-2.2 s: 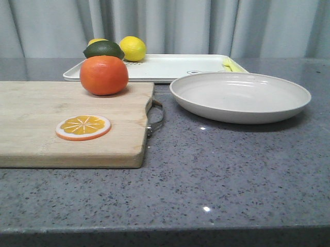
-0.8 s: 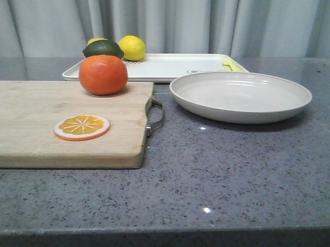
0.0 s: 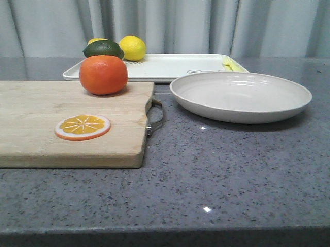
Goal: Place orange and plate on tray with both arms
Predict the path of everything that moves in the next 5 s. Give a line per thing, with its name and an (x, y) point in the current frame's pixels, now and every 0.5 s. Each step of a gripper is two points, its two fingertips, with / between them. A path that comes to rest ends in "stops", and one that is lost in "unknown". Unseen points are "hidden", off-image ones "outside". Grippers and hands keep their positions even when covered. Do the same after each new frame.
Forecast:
whole orange: (104, 75) (104, 75) (104, 75) (104, 75) (104, 75) (103, 75) (102, 73) (101, 72) (158, 43) (232, 72) (230, 74)
robot's left gripper: outside outside outside outside (39, 1)/outside (87, 55)/(121, 49) (89, 75)/(123, 69) (93, 71)/(122, 67) (164, 35)/(195, 29) (225, 70)/(260, 67) (223, 72)/(261, 70)

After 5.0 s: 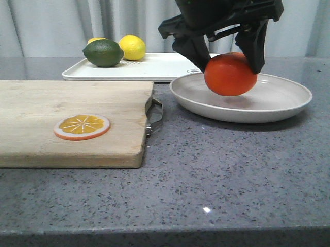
whole orange: (230, 74) (232, 83) (233, 86) (233, 86) (233, 86) (233, 86) (233, 86) (233, 86) (232, 84) (229, 67) (225, 50)
white round plate: (241, 97) (241, 97) (241, 97) (241, 97) (241, 97) (241, 97) (241, 97) (241, 97) (240, 95) (237, 78) (234, 62)
robot's left gripper: (223, 72)/(261, 70) (223, 68)/(266, 65) (221, 11)/(240, 7) outside outside outside stops
robot's right gripper: outside outside outside outside outside outside outside (321, 65)/outside (300, 94)/(323, 96) (308, 95)/(314, 96) (308, 85)/(311, 85)

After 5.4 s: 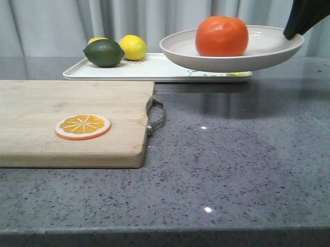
whole orange: (222, 37) (190, 39) (178, 46) (175, 52) (171, 56) stops
white round plate: (232, 48) (197, 48) (183, 52) (180, 59) (178, 63) stops
robot's right gripper: (295, 38)/(297, 38) (247, 39)/(249, 39) (229, 52)/(230, 53) (224, 59)/(226, 60) (220, 57)/(228, 60) (236, 19)/(236, 19) outside outside outside stops

